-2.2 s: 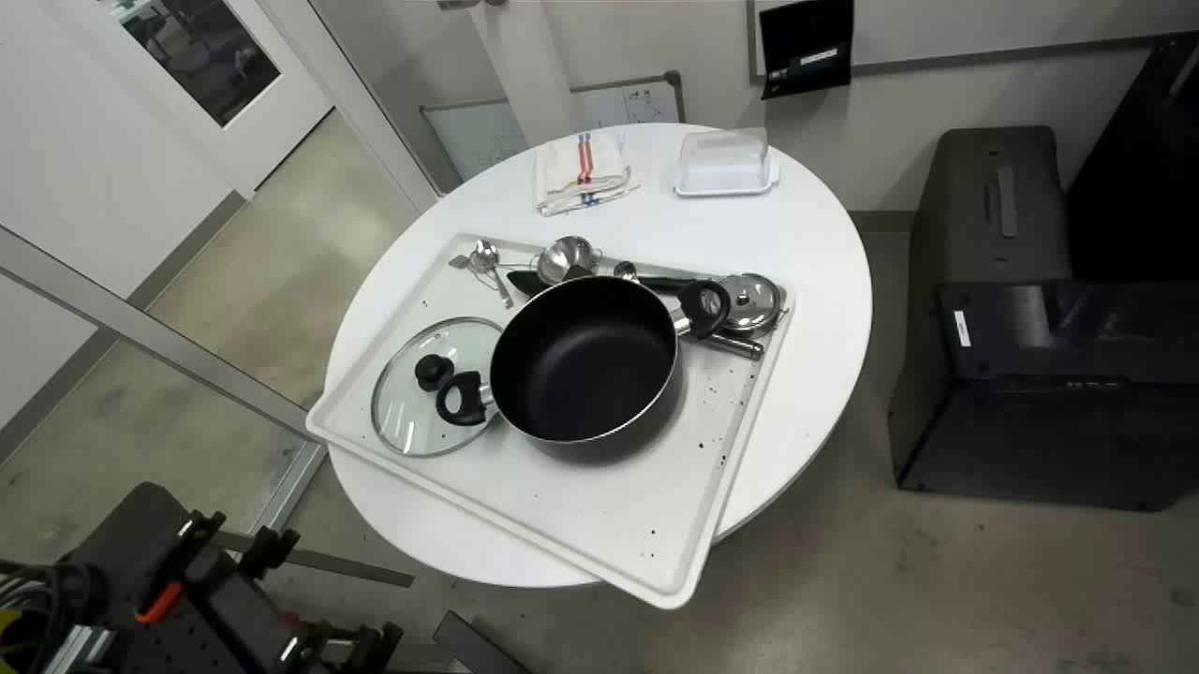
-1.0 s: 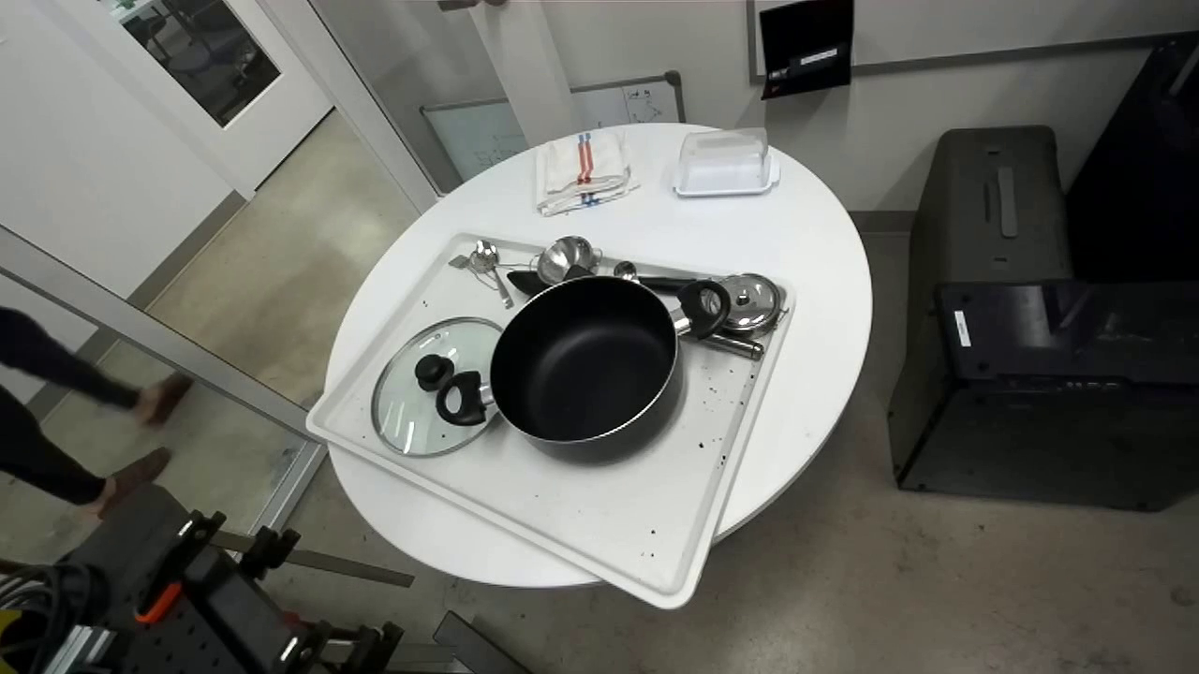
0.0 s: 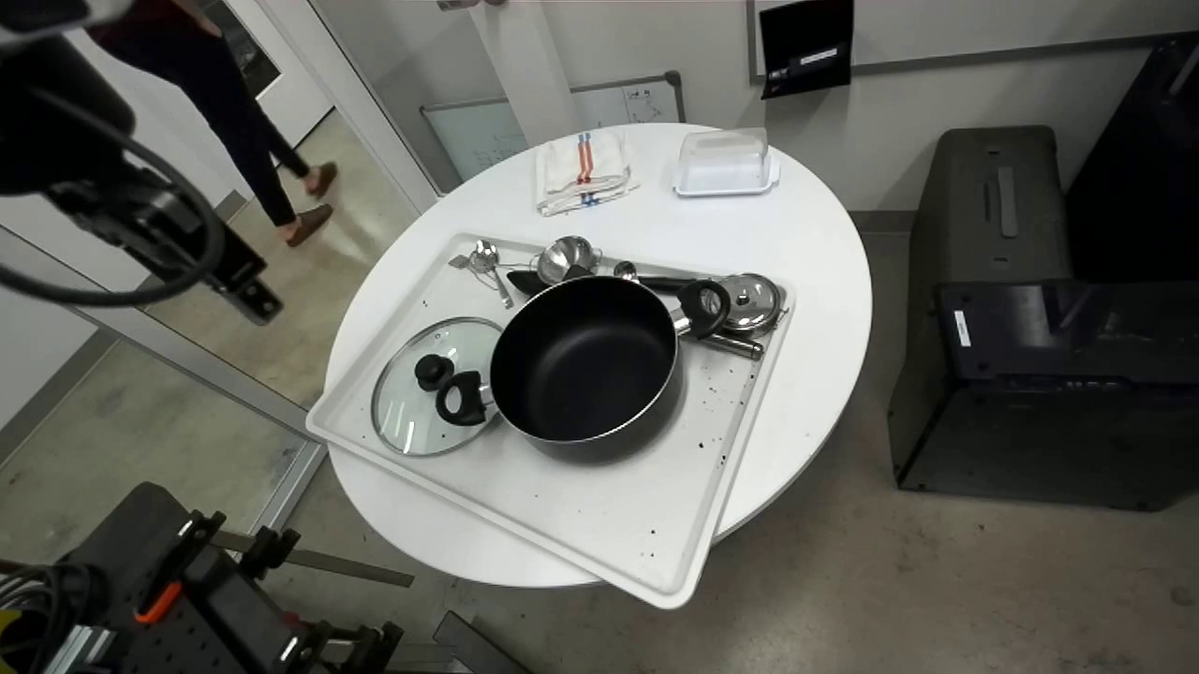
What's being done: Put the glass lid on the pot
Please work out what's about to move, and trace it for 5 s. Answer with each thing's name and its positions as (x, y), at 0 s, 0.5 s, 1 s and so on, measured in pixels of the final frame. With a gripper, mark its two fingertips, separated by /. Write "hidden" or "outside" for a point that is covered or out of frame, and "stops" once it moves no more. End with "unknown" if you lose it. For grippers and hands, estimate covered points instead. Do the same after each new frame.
gripper: (270, 316)/(189, 281) (401, 285)/(329, 269) (465, 262)/(397, 251) (474, 263)/(406, 252) (473, 263)/(406, 252) (473, 263)/(406, 252) (459, 283)/(394, 276) (449, 312)/(391, 318) (434, 337)/(382, 353) (442, 371)/(391, 388) (454, 366)/(405, 384)

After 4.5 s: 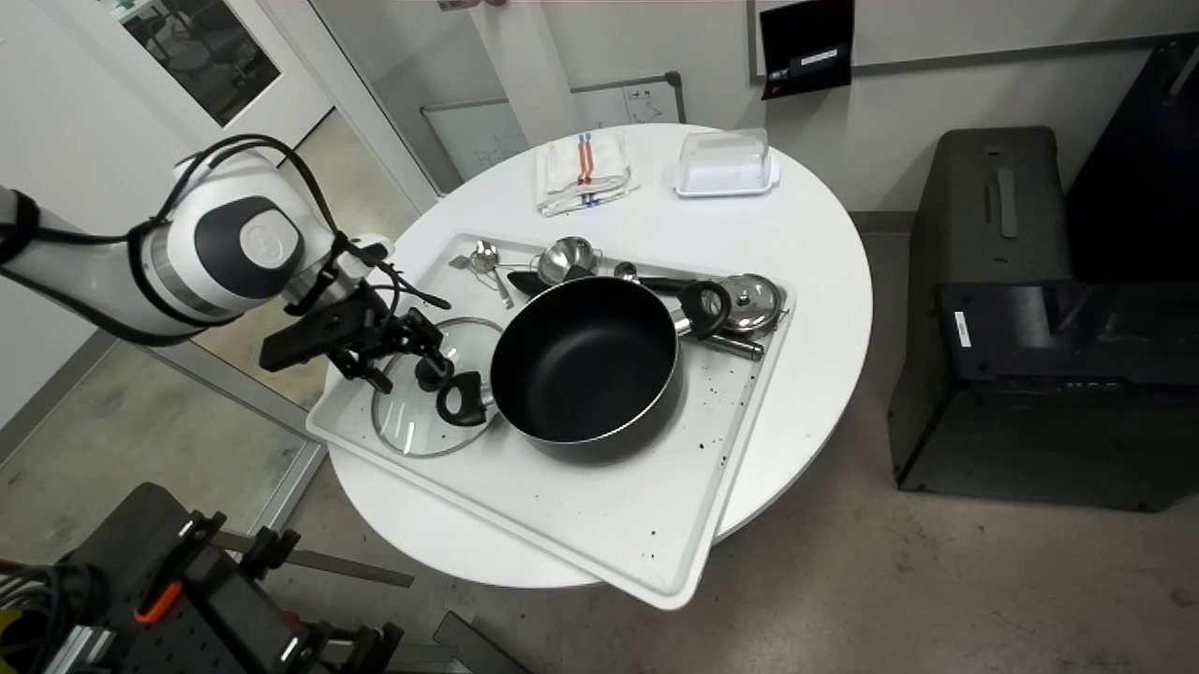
glass lid with black knob: (442, 386) (442, 386) (442, 385) (442, 384) (438, 378) (424, 354) (409, 331) (409, 317) (427, 313) (453, 315) (494, 322)
gripper: (443, 371)/(392, 389) (455, 366)/(406, 384) (451, 363)/(411, 380) (445, 365)/(420, 376) (441, 364)/(416, 376) (426, 354)/(400, 366) (407, 320)/(382, 333) (393, 292)/(367, 307) (402, 284)/(375, 298) (450, 294)/(421, 305) (492, 300)/(460, 305)

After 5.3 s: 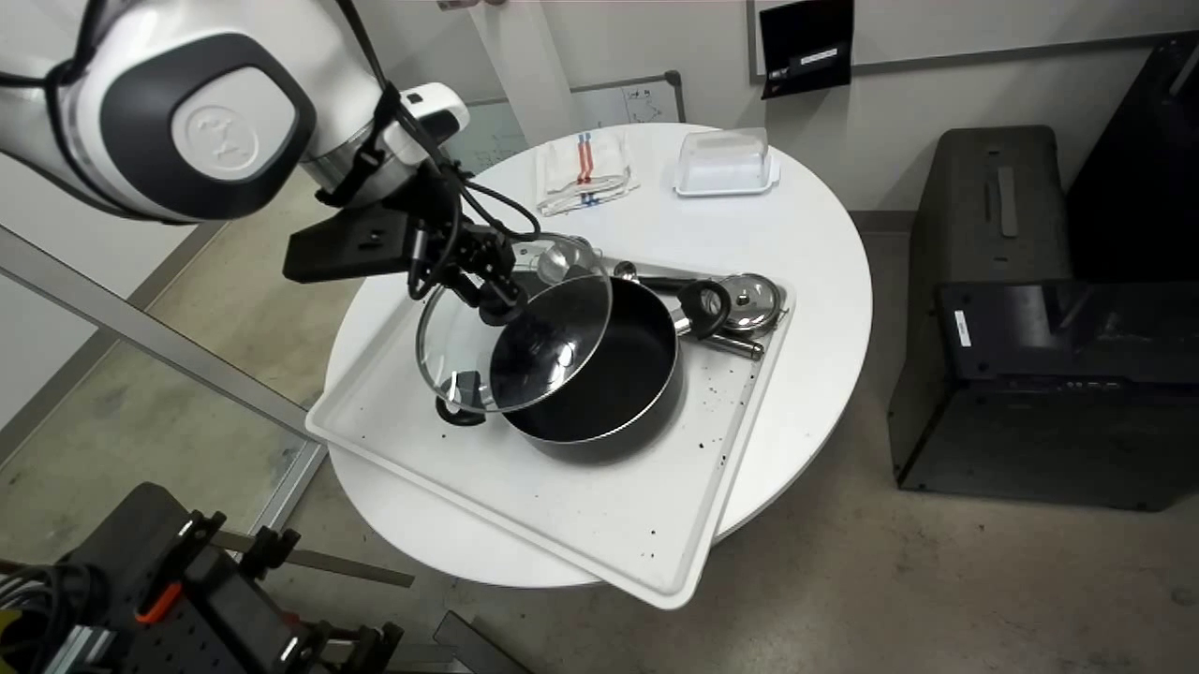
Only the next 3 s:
glass lid with black knob: (513, 322) (548, 324) (561, 334) (573, 344) (581, 353) stops
gripper: (514, 301)/(482, 303) (551, 302)/(519, 303) (581, 319)/(548, 318) (585, 330)/(552, 329) stops

